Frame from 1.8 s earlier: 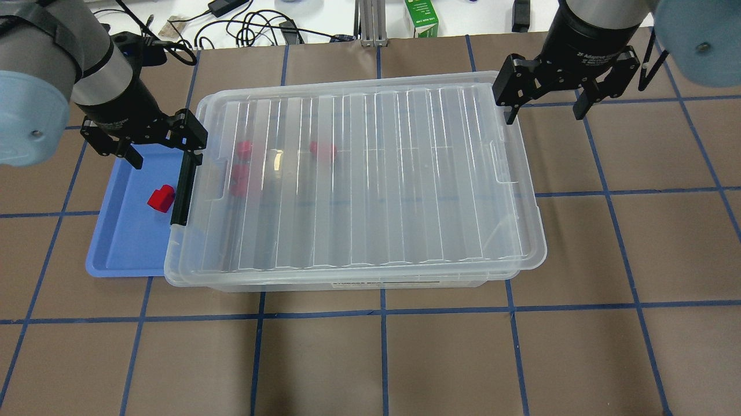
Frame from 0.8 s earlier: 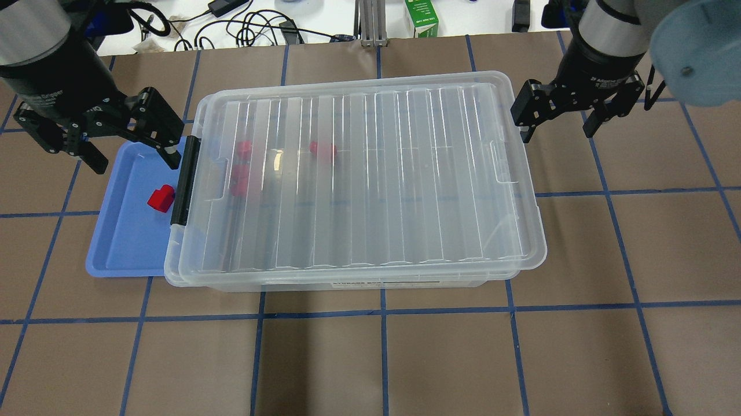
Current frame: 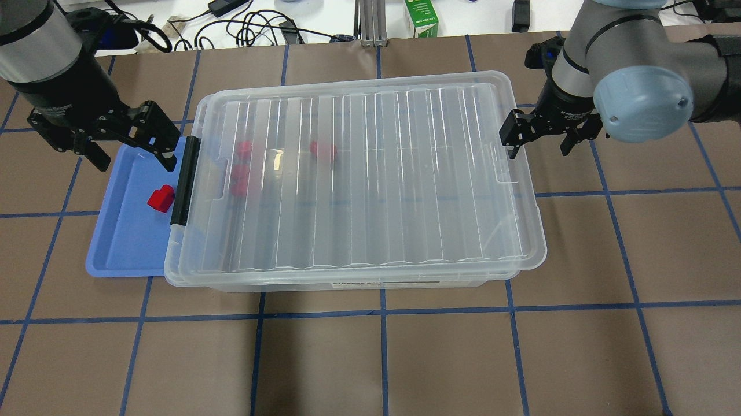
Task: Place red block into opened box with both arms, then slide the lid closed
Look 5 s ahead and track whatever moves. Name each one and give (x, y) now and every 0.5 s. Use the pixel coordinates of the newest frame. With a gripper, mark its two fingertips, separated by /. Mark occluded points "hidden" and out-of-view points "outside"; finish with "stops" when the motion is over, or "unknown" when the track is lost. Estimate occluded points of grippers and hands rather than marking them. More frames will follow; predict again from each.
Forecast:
red block: (161, 199) (161, 199) (161, 199) (161, 199) (161, 199) (161, 199) (160, 199) (159, 198) (144, 182) (109, 151) (127, 133)
clear ribbed plastic lid: (358, 178) (358, 178) (372, 177) (397, 175) (422, 174) (435, 174) (448, 174) (460, 174) (467, 174) (478, 175) (482, 176)
robot's left gripper: (107, 166)/(167, 166) (55, 159)/(109, 160) (71, 165)/(118, 168) (88, 175)/(128, 183) (109, 183)/(145, 189) (135, 186)/(169, 193) (144, 193)/(173, 199) (155, 198)/(167, 201) (145, 185)/(158, 188) (102, 152)/(117, 154) (123, 133)/(142, 134)
robot's right gripper: (512, 155)/(560, 152) (513, 150)/(561, 147) (524, 146)/(571, 143) (548, 142)/(596, 139) (575, 145)/(623, 140) (596, 146)/(644, 140) (607, 148)/(656, 142) (614, 147)/(664, 141) (620, 148)/(670, 141) (631, 149)/(682, 143) (636, 151)/(687, 144)

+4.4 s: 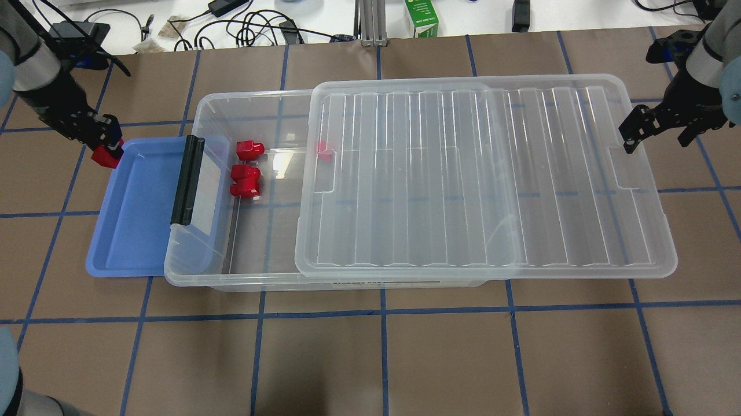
red block: (106, 154) (123, 135) (180, 149) (230, 168) (244, 188) (257, 199) (265, 206) (267, 209) (269, 212) stops
robot's left gripper: (108, 156)/(122, 158) (114, 133)/(132, 135) (181, 141)/(199, 141) (227, 169)/(244, 168) (242, 191)/(258, 190) (254, 201)/(269, 200) (262, 208)/(277, 208) (263, 211)/(278, 212) (265, 214)/(280, 214) (251, 208)/(287, 208) (240, 193)/(280, 194)
robot's right gripper: (630, 149)/(680, 143) (636, 151)/(687, 143) (637, 151)/(688, 144) (639, 151)/(690, 144) (643, 149)/(695, 142) (655, 136)/(714, 130) (618, 131)/(684, 131) (543, 139)/(608, 141) (538, 140)/(604, 143) (538, 141)/(603, 144) (548, 137)/(613, 138)

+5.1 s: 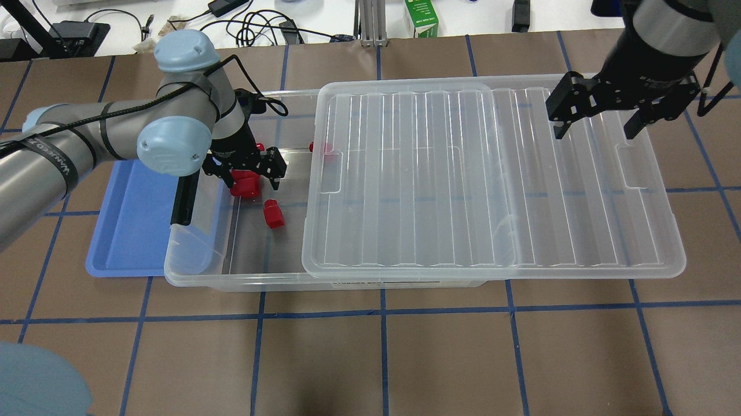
clear ribbed plastic lid: (483, 174) (483, 174) (483, 174) (483, 174) (483, 174) (463, 174) (436, 174) (406, 174) (354, 178) stops
robot's left gripper: (234, 186)/(276, 188) (210, 149)/(255, 150) (191, 138)/(242, 138) (182, 150)/(235, 152) (175, 156)/(230, 158) (167, 159)/(223, 161) (167, 165)/(223, 167) (161, 164)/(217, 164) (158, 163)/(214, 162) stops
robot's right gripper: (561, 133)/(625, 133) (661, 119)/(725, 110) (725, 145)/outside (688, 175)/(736, 166) (673, 180)/(720, 174) (642, 173)/(691, 169) (607, 166)/(657, 164) (562, 161)/(612, 160) (524, 160)/(573, 159) (529, 147)/(579, 145) (556, 114)/(613, 112)

